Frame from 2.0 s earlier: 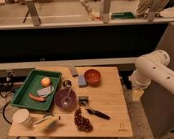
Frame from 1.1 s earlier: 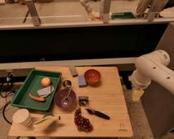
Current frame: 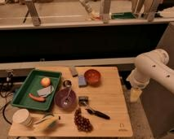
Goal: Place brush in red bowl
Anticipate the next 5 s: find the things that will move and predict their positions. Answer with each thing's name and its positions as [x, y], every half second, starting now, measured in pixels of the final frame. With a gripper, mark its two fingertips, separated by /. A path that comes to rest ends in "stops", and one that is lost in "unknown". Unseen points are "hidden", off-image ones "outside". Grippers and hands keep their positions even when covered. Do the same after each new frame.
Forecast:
robot's right gripper: [132, 101]/[126, 81] [130, 101]/[125, 82] [128, 102]/[123, 82] [126, 103]/[121, 83] [123, 104]/[118, 84] [121, 106]/[116, 86] [118, 108]/[114, 89] [116, 111]/[111, 92] [113, 115]/[108, 95] [109, 117]/[106, 97] [106, 119]/[102, 99]

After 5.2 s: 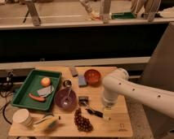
dish brush with black handle: [94, 109] [94, 109] [94, 109] [94, 109] [94, 109] [94, 109] [94, 108] [94, 105] [94, 102] [94, 99] [94, 96]
robot's right gripper: [104, 120]/[100, 101] [101, 122]/[97, 102] [97, 125]/[94, 105] [97, 126]/[93, 106] [96, 124]/[92, 105] [93, 121]/[90, 102] [91, 119]/[91, 100] [89, 119]/[91, 102] [89, 114]/[90, 107] [90, 112]/[90, 111] [91, 109]/[91, 108]

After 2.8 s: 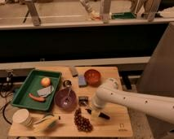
dish brush with black handle: [94, 109] [94, 106] [94, 103] [94, 100] [94, 97] [94, 94] [95, 91] [95, 88] [95, 85] [95, 82] [95, 79]
robot's right gripper: [92, 120]/[91, 101] [90, 119]/[91, 100] [89, 116]/[90, 105] [90, 112]/[90, 110] [90, 111]/[90, 109] [92, 108]/[92, 107] [92, 104]/[93, 103] [93, 100]/[93, 99] [93, 94]/[93, 93] [95, 89]/[95, 88] [94, 84]/[94, 83]

